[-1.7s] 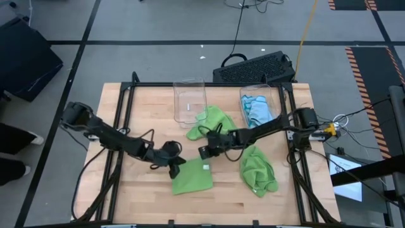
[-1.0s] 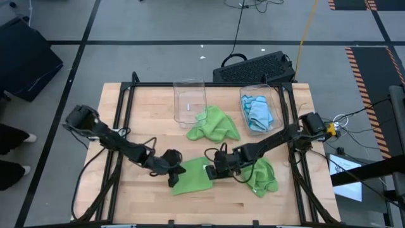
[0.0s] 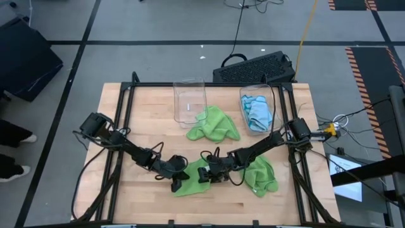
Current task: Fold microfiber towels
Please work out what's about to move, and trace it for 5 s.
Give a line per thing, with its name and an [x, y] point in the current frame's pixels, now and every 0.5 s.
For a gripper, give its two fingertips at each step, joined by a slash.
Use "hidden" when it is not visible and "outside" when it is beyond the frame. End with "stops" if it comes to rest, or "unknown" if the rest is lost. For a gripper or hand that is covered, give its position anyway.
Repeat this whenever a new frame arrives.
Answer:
folded green microfiber towel: [193, 177] [192, 171] [191, 165] [190, 161] [191, 161] [191, 161] [192, 159] [195, 156] [198, 155] stops
robot's left gripper: [187, 177]/[187, 178] [188, 177]/[188, 177] [179, 170]/[179, 170] [170, 170]/[177, 171] [176, 179]/[186, 177] [181, 179]/[186, 178] [183, 173]/[183, 173] [184, 167]/[184, 167] [192, 165]/[192, 165] stops
robot's right gripper: [199, 180]/[205, 180] [200, 175]/[201, 175] [199, 167]/[200, 167] [198, 162]/[198, 162] [197, 162]/[197, 162] [197, 163]/[197, 163] [197, 163]/[197, 163] [211, 162]/[216, 157] [203, 172]/[205, 160] [197, 167]/[197, 157] [197, 167]/[196, 164]

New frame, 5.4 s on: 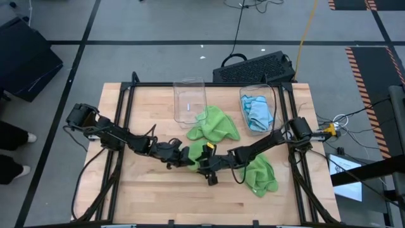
folded green microfiber towel: [199, 154] [199, 154] [194, 155] [194, 154] [193, 154] [193, 155] [194, 155] [193, 155] [193, 155] [188, 150] [185, 124]
robot's left gripper: [194, 164]/[194, 164] [195, 164]/[196, 163] [180, 178]/[187, 174] [186, 170]/[191, 163] [189, 172]/[194, 163] [189, 169]/[194, 161] [185, 166]/[191, 159] [187, 163]/[187, 162] [186, 160]/[187, 160] [184, 149]/[184, 149] [180, 122]/[180, 122]
robot's right gripper: [197, 171]/[195, 160] [195, 163]/[195, 162] [195, 163]/[195, 162] [195, 162]/[195, 162] [195, 162]/[195, 162] [195, 162]/[195, 162] [195, 162]/[195, 162] [195, 163]/[195, 162] [202, 162]/[203, 155] [219, 156]/[219, 147] [220, 147]/[222, 139]

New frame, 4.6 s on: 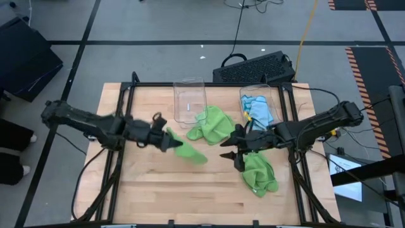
folded green microfiber towel: [187, 148] [184, 118] [186, 105] [189, 105] stops
robot's left gripper: [183, 144]/[183, 144] [179, 115]/[179, 116] [185, 97]/[185, 97] [183, 100]/[183, 100] [182, 97]/[182, 97] [184, 108]/[184, 108] [188, 102]/[188, 102] [189, 91]/[188, 93] [186, 81]/[184, 89] [189, 84]/[192, 89] [198, 113]/[200, 116]
robot's right gripper: [220, 155]/[221, 146] [219, 143]/[223, 136] [219, 135]/[224, 131] [220, 137]/[225, 133] [220, 141]/[225, 137] [220, 141]/[225, 137] [222, 138]/[227, 133] [225, 132]/[230, 128] stops

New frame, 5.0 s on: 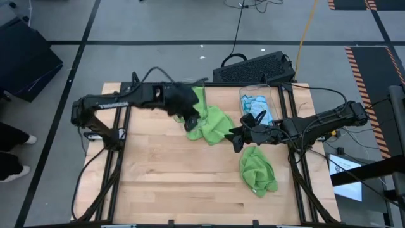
folded green microfiber towel: [190, 103] [190, 103] [190, 103] [190, 103] [190, 103] [190, 103] [191, 104] [191, 105] [193, 109] [196, 119] [198, 122]
crumpled green microfiber towel: [214, 125] [214, 125] [214, 125] [214, 125] [214, 125] [214, 125] [213, 127] [212, 128] [214, 133] [218, 143] [220, 150]
clear plastic container: [190, 102] [190, 102] [190, 102] [190, 102] [190, 102] [190, 102] [190, 103] [190, 104] [192, 108] [195, 118] [198, 121]
robot's left gripper: [198, 113]/[200, 116] [197, 149]/[197, 149] [181, 174]/[181, 174] [175, 175]/[175, 175] [178, 166]/[178, 167] [180, 159]/[180, 160] [181, 155]/[182, 156] [181, 156]/[181, 157] [181, 156]/[181, 157] [182, 151]/[182, 152] [196, 161]/[196, 161]
robot's right gripper: [225, 135]/[229, 130] [224, 140]/[228, 137] [215, 150]/[219, 147] [211, 154]/[216, 149] [217, 148]/[221, 139] [219, 144]/[220, 136] [210, 147]/[210, 139] [212, 146]/[213, 141] [214, 151]/[214, 151] stops

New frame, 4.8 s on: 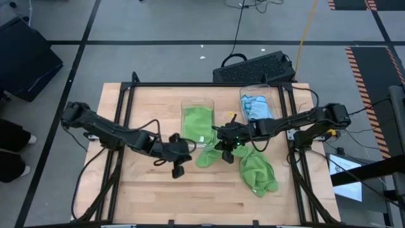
folded green microfiber towel: [198, 125] [199, 117] [200, 109] [200, 103] stops
crumpled green microfiber towel: [220, 149] [220, 150] [220, 151] [218, 159] [217, 168] [216, 172] [217, 173] [220, 175] [225, 171] [231, 164] [237, 156]
clear plastic container: [197, 124] [198, 116] [199, 109] [199, 103] stops
robot's left gripper: [192, 157]/[192, 158] [201, 150]/[201, 150] [205, 134]/[206, 135] [204, 123]/[204, 124] [206, 123]/[207, 124] [202, 134]/[202, 140] [219, 147]/[219, 158] [226, 178]/[224, 184] [223, 185]/[223, 185] [217, 169]/[217, 170] [209, 153]/[214, 161]
robot's right gripper: [215, 148]/[215, 148] [214, 152]/[214, 152] [217, 162]/[217, 162] [223, 175]/[223, 175] [218, 168]/[218, 168] [226, 162]/[226, 162] [233, 168]/[233, 168] [236, 169]/[236, 169] [241, 151]/[241, 151] [240, 135]/[240, 135] [247, 132]/[247, 131]

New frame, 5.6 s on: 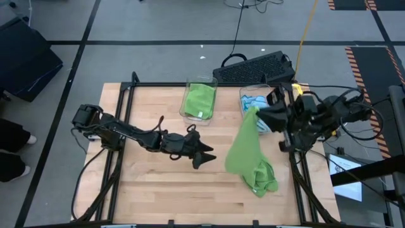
crumpled green microfiber towel: [244, 146] [243, 164] [242, 183] [239, 189] [238, 189] [239, 187] [240, 185] [240, 182] stops
robot's left gripper: [214, 150]/[216, 158] [214, 144]/[217, 150] [209, 136]/[211, 146] [223, 132]/[223, 145] [236, 162]/[233, 177] [234, 188]/[230, 199] [233, 187]/[231, 195] [228, 188]/[228, 192] [225, 187]/[225, 191] [225, 184]/[225, 187] [219, 182]/[219, 182]
robot's right gripper: [256, 112]/[256, 112] [246, 139]/[246, 139] [246, 167]/[246, 167] [244, 180]/[244, 180] [245, 179]/[245, 179] [244, 176]/[243, 176] [239, 167]/[239, 167] [244, 158]/[243, 158] [248, 156]/[248, 156] stops

